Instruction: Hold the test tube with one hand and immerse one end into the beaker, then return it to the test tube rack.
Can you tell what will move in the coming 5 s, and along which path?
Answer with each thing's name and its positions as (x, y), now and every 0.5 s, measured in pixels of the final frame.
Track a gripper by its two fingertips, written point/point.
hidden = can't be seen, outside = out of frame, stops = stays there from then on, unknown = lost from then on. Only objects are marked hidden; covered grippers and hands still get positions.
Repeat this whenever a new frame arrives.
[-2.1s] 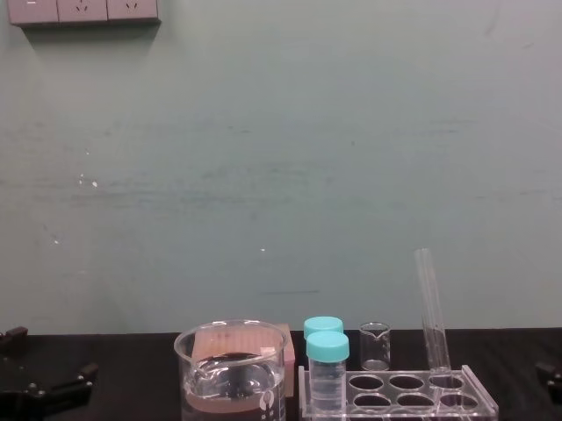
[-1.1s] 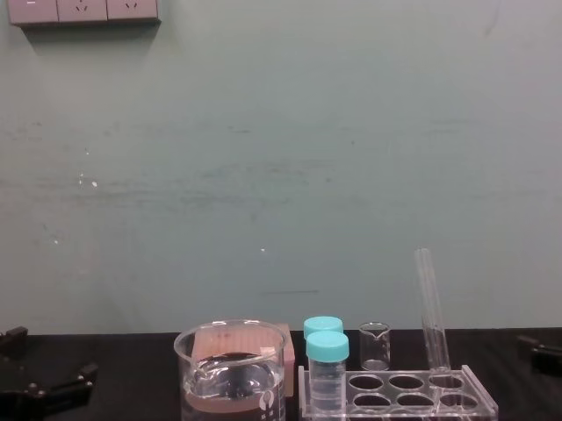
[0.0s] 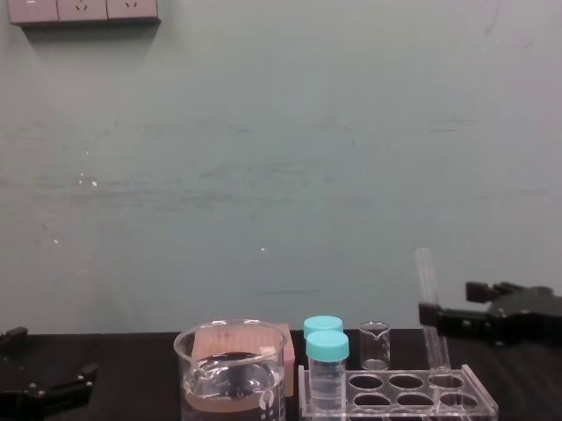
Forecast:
glass test tube: (436, 349) (436, 349) (436, 349) (436, 349) (441, 349) (443, 349) (442, 347) (442, 341) (442, 320) (439, 301) (438, 295)
right gripper: (425, 314)/(472, 291) (399, 310)/(443, 289) (387, 310)/(431, 289) (391, 308)/(428, 290) (402, 303)/(420, 293) (404, 302)/(418, 294) (404, 299)/(418, 291) (403, 291)/(416, 284) (404, 272)/(417, 265) (403, 253)/(416, 246) (402, 247)/(415, 240)

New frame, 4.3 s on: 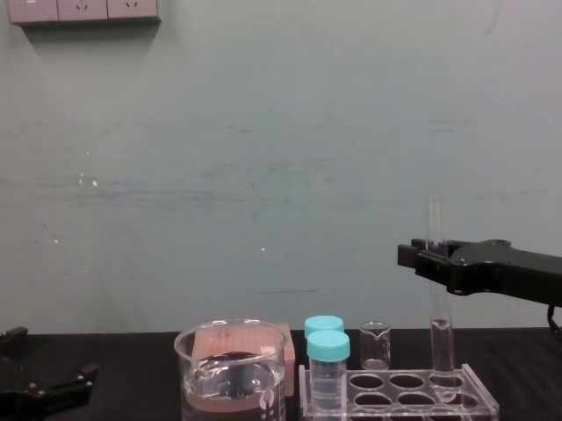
glass test tube: (440, 303) (438, 297) (440, 277) (448, 241) (453, 235) (453, 240) (450, 243) stops
right gripper: (403, 255)/(416, 248) (402, 249)/(415, 242) (404, 230)/(418, 223) (411, 196)/(425, 189) (417, 189)/(432, 183) (417, 193)/(432, 187) (414, 196)/(429, 190) (411, 197)/(426, 191) stops

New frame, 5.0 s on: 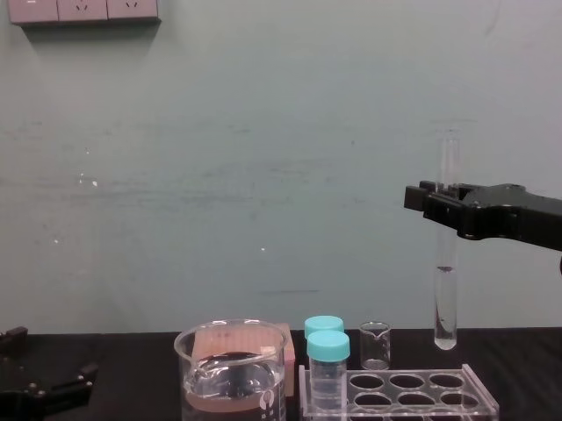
glass test tube: (447, 246) (444, 244) (429, 234) (368, 176) (290, 156) (256, 215) (250, 244) (246, 261) (240, 276) (237, 290) (239, 301)
right gripper: (410, 197)/(424, 191) (408, 196)/(422, 190) (394, 189)/(408, 182) (332, 132)/(347, 124) (253, 104)/(268, 97) (216, 158)/(231, 151) (209, 188)/(224, 181) (208, 208)/(221, 200) (202, 224)/(215, 217) (198, 238)/(211, 231) (199, 251)/(212, 243)

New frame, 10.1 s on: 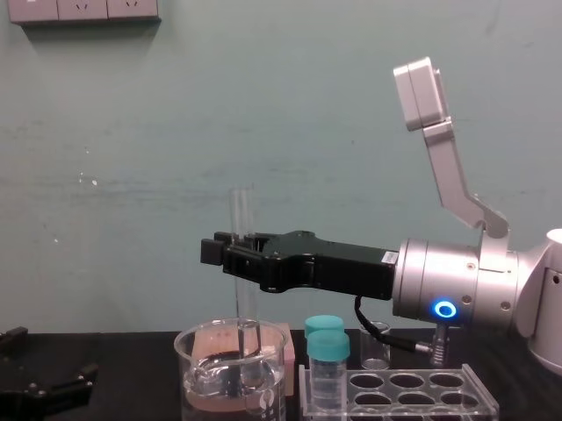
glass test tube: (247, 301) (248, 301) (246, 298) (249, 231) (277, 156) (394, 144) (424, 186) (454, 229) (453, 268) (447, 280) (444, 294)
right gripper: (206, 252)/(220, 244) (208, 252)/(221, 244) (206, 249)/(220, 241) (211, 182)/(224, 175) (245, 104)/(259, 98) (361, 93)/(376, 87) (390, 135)/(405, 129) (419, 177)/(435, 172) (417, 217)/(433, 212) (411, 229)/(426, 224) (409, 242)/(423, 237)

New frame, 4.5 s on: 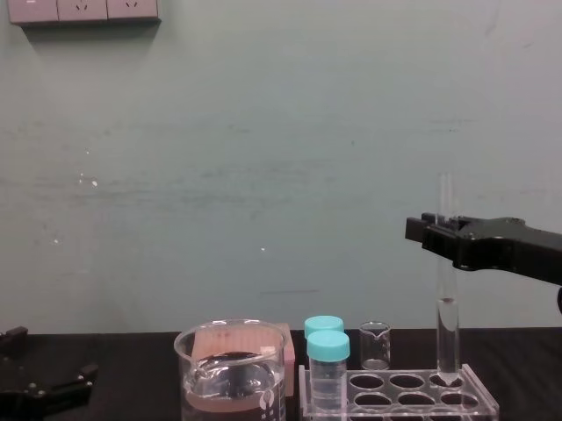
glass test tube: (447, 280) (444, 294) (442, 308) (443, 319) (445, 328) (441, 333) (438, 338) (436, 346) stops
right gripper: (411, 229)/(426, 224) (409, 242)/(423, 237) (407, 256)/(421, 251) (407, 267)/(421, 262) (408, 277)/(423, 272) (405, 284)/(419, 278) (401, 289)/(418, 281) (392, 290)/(429, 278) (404, 269)/(450, 253) (488, 255)/(522, 240) outside

